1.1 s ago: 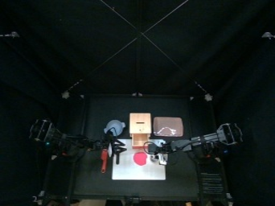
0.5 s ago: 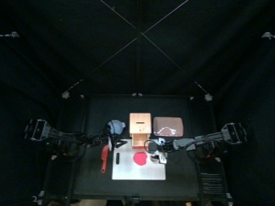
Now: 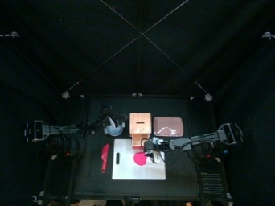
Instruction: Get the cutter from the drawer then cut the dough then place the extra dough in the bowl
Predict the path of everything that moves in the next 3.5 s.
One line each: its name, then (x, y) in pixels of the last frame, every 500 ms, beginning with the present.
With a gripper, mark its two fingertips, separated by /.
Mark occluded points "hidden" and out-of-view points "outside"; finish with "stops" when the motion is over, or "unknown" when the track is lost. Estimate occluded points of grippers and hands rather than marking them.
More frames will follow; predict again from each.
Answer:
wooden drawer with red front: (140, 141) (140, 141) (140, 141) (140, 140) (140, 140) (140, 139) (140, 136) (140, 134)
left gripper: (128, 118)/(128, 117) (132, 116)/(132, 115) (137, 113)/(137, 112) (140, 112)/(140, 110) stops
right gripper: (144, 155)/(145, 153) (144, 154)/(144, 152) (143, 154)/(143, 152) (142, 153)/(142, 151) (142, 151)/(142, 149) (141, 149)/(141, 148) (139, 147)/(139, 145) (138, 145)/(138, 144)

